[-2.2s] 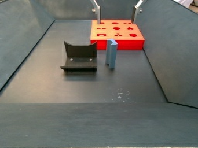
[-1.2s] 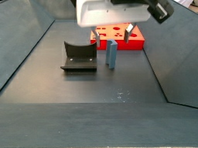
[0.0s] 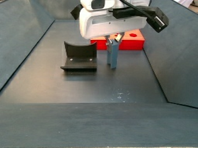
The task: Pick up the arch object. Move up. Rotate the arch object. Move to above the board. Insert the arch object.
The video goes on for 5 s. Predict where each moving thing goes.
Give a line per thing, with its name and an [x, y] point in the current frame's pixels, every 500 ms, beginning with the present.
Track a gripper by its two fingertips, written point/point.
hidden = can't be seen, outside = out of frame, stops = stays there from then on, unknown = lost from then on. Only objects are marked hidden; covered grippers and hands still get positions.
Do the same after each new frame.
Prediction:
blue arch-shaped peg: [113, 54] [112, 53] [114, 46] [117, 39] [120, 30] [126, 16] [129, 7] [128, 7] [127, 19] [125, 34] [122, 46]
gripper: [106, 52]/[120, 49] [107, 51]/[117, 48] [108, 52]/[118, 49] [109, 42]/[119, 40] [117, 26]/[127, 24] [124, 1]/[135, 0] outside outside [122, 13]/[134, 13] [120, 31]/[131, 31] [118, 44]/[128, 44]

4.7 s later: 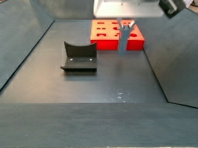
blue arch-shaped peg: [124, 41] [122, 50] stops
gripper: [119, 36]/[130, 36] [118, 47]/[127, 46] [111, 47]/[133, 46] [112, 34]/[136, 34] [113, 28]/[138, 31] [114, 27]/[138, 33] [117, 26]/[136, 34] [120, 25]/[133, 35] [123, 25]/[129, 35] [123, 33]/[127, 44] [122, 45]/[124, 52]

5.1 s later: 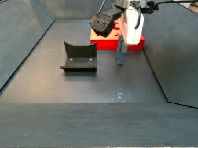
blue arch-shaped peg: [122, 50] [120, 39] [120, 23] [121, 7] hidden hidden hidden hidden hidden hidden hidden
gripper: [122, 46]/[124, 51] [121, 34]/[123, 39] [121, 19]/[123, 24] [122, 1]/[124, 5] outside outside outside outside outside outside outside

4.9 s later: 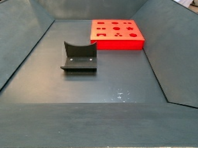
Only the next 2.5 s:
blue arch-shaped peg: hidden [106, 1] [109, 8] [103, 19] [101, 22] [103, 23]
gripper: outside outside [104, 5]/[113, 5] [99, 17]/[107, 17] [96, 21]/[104, 20] [98, 21]/[107, 21]

